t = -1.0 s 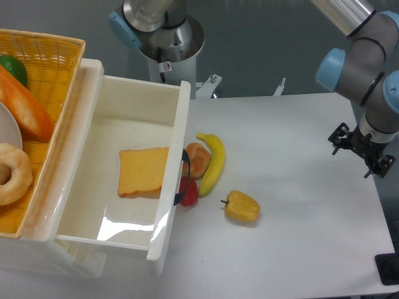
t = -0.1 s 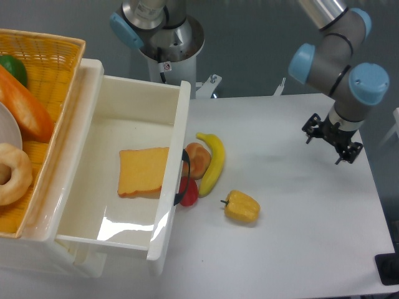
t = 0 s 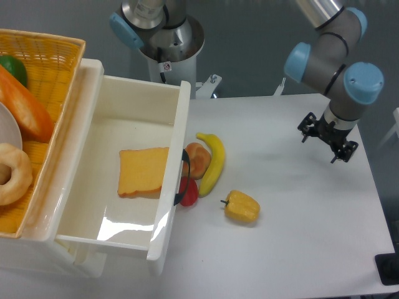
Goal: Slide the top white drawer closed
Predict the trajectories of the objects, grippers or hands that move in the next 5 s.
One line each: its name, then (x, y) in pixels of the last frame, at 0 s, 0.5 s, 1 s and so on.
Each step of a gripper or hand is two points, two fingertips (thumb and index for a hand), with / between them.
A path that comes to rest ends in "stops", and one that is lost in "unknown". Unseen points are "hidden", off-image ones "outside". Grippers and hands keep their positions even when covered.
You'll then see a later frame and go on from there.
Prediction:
top white drawer: (123, 169) (123, 169) (123, 169) (123, 169) (122, 170) (119, 170) (115, 170) (107, 169) (96, 166) (78, 165) (58, 164)
slice of toast: (143, 172) (143, 172) (143, 172) (143, 172) (142, 172) (140, 172) (136, 172) (128, 170) (118, 166) (100, 165) (88, 164)
gripper: (333, 158)/(306, 140) (313, 170)/(285, 152) (271, 183)/(264, 181) (227, 175)/(227, 175) (194, 185)/(194, 185) (187, 185)/(187, 185) (180, 181)/(180, 181) (174, 178)/(174, 178) (163, 172)/(163, 172) (144, 168)/(144, 168) (125, 169)/(125, 169)

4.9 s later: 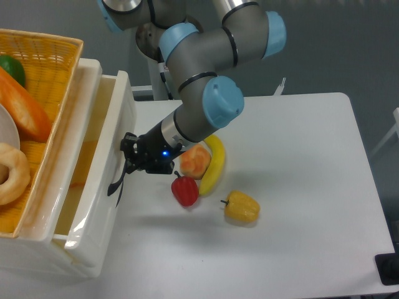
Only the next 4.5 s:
top white drawer: (61, 164) (47, 163) (45, 162) (45, 162) (45, 162) (45, 162) (67, 164) (90, 165) (95, 165) (95, 165)
slice of toast: (88, 164) hidden hidden hidden hidden hidden (89, 164) (111, 165) (112, 165) (107, 164)
human hand: outside outside outside outside outside (104, 189)/(115, 169) (121, 179)/(130, 156) (102, 153)/(131, 134) (97, 148)/(128, 139) (97, 148)/(125, 153)
gripper: (127, 170)/(127, 170) (113, 166)/(113, 166) (112, 164)/(112, 164) (115, 166)/(115, 166) (186, 171)/(176, 166) (255, 156)/(238, 152) (304, 136)/(285, 132) (335, 134)/(301, 129) (361, 130)/(327, 120) (374, 135)/(342, 121)

